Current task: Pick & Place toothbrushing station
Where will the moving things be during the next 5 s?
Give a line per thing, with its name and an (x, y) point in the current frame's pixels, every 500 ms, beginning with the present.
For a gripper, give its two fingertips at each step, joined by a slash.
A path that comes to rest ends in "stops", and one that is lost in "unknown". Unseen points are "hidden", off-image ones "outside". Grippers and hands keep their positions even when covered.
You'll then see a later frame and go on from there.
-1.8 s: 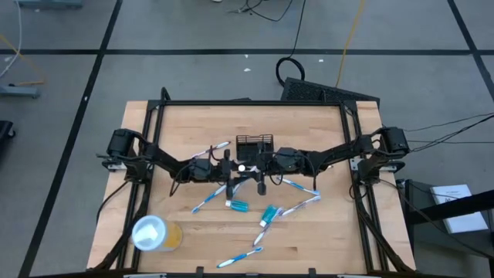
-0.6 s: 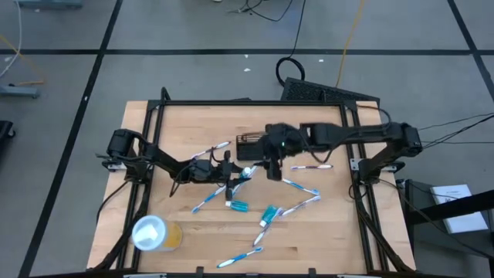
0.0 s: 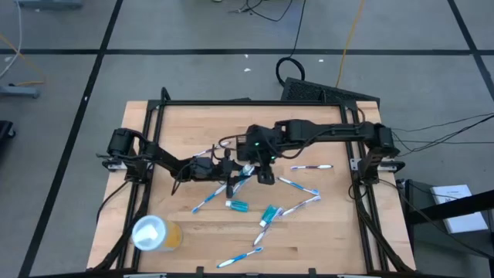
small teal mouthwash bottle: (245, 171) (245, 171) (245, 171) (245, 171) (245, 171) (245, 171) (244, 171) (245, 170) (248, 161) (250, 149) (254, 143)
robot's left gripper: (251, 170)/(251, 175) (251, 170)/(251, 176) (251, 170)/(251, 176) (251, 170)/(251, 176) (251, 170)/(251, 176) (251, 170)/(251, 175) (251, 169)/(251, 175) (250, 166)/(251, 182) (245, 170)/(246, 186) (245, 176)/(245, 192) (244, 181)/(243, 197)
robot's right gripper: (253, 175)/(252, 166) (247, 175)/(247, 165) (247, 175)/(247, 166) (247, 173)/(247, 168) (247, 172)/(247, 168) (246, 173)/(246, 169) (246, 171)/(245, 167) (247, 170)/(247, 165) (253, 163)/(252, 159) (255, 150)/(254, 145) (259, 139)/(260, 135)

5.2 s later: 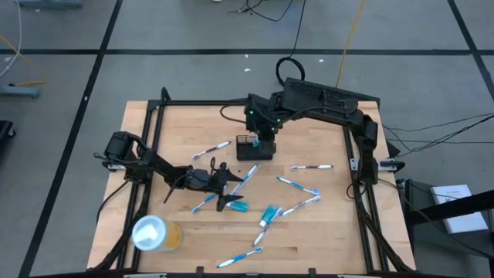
small teal mouthwash bottle: (256, 141) (257, 143) (257, 145) (257, 146) (256, 148) stops
robot's right gripper: (259, 141)/(260, 137) (259, 142)/(259, 139) (259, 145)/(259, 141) (260, 145)/(260, 141) (258, 147)/(258, 144) stops

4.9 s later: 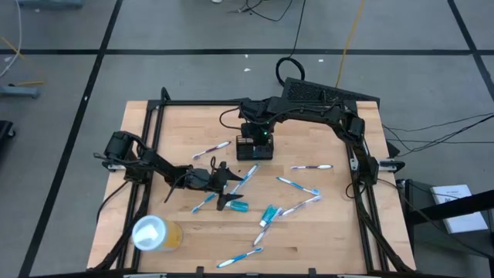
robot's left gripper: (243, 180)/(243, 196) (243, 180)/(243, 196) (243, 180)/(243, 196) (243, 180)/(243, 196) (243, 180)/(243, 196) (243, 180)/(243, 196) (237, 185)/(236, 201) (231, 192)/(230, 209) stops
robot's right gripper: (260, 150)/(259, 147) (260, 150)/(260, 146) (260, 151)/(260, 146) (260, 151)/(260, 146) (259, 150)/(259, 143) (258, 147)/(258, 137) (261, 190)/(259, 179) (267, 223)/(264, 212) (266, 228)/(263, 217) stops

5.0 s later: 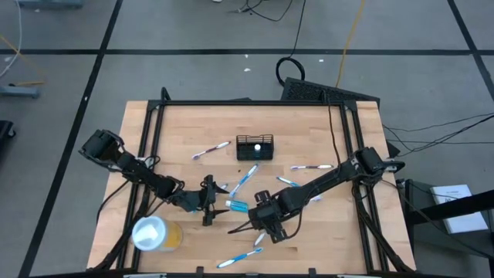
white and grey toothbrush: (267, 227) (267, 227) (267, 227) hidden (263, 215) stops
robot's left gripper: (229, 193)/(229, 211) (229, 193)/(229, 211) (229, 193)/(229, 211) (229, 193)/(229, 210) (229, 193)/(229, 210) (236, 189)/(235, 207) (241, 187)/(239, 204) (252, 191)/(248, 207) (258, 189)/(254, 205) stops
robot's right gripper: (266, 228)/(262, 218) (267, 231)/(263, 221) (266, 227)/(263, 221) (263, 217)/(263, 217) (261, 212)/(260, 209) (271, 208)/(269, 199) (267, 201)/(266, 193) (286, 196)/(284, 190) stops

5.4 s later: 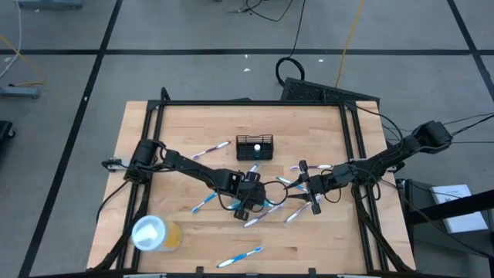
small teal mouthwash bottle: (263, 202) (266, 200) (265, 198) (260, 191) (251, 177) (243, 170) (240, 171) stops
robot's left gripper: (257, 197)/(256, 202) (257, 198)/(257, 199) (257, 196)/(257, 196) (253, 188)/(253, 188) (244, 177)/(244, 177) (234, 172)/(234, 173) stops
robot's right gripper: (285, 197)/(284, 190) (285, 196)/(284, 190) (285, 196)/(284, 190) (285, 197)/(284, 190) (285, 195)/(283, 189) (271, 182)/(270, 174) (252, 174)/(249, 160) (249, 173)/(246, 161) (247, 174)/(244, 163) stops

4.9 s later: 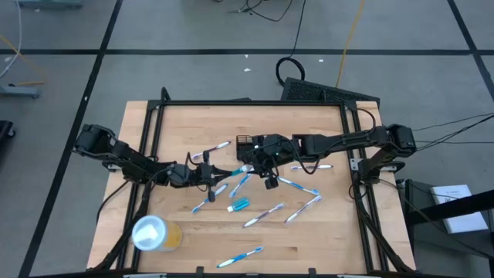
small teal mouthwash bottle: (238, 171) (238, 171) (238, 171) (238, 171) (243, 155) (248, 142) (252, 140) (252, 139) (252, 141) stops
robot's left gripper: (233, 173)/(233, 173) (233, 173)/(233, 173) (233, 172)/(233, 173) (233, 172)/(233, 173) (228, 168)/(229, 171) (223, 173)/(223, 176) stops
robot's right gripper: (246, 172)/(244, 165) (246, 171)/(244, 166) (245, 171)/(244, 166) (246, 171)/(244, 166) (247, 165)/(246, 161) (256, 137)/(255, 133) (257, 139)/(256, 135) (256, 138)/(255, 134) (254, 140)/(253, 136) stops

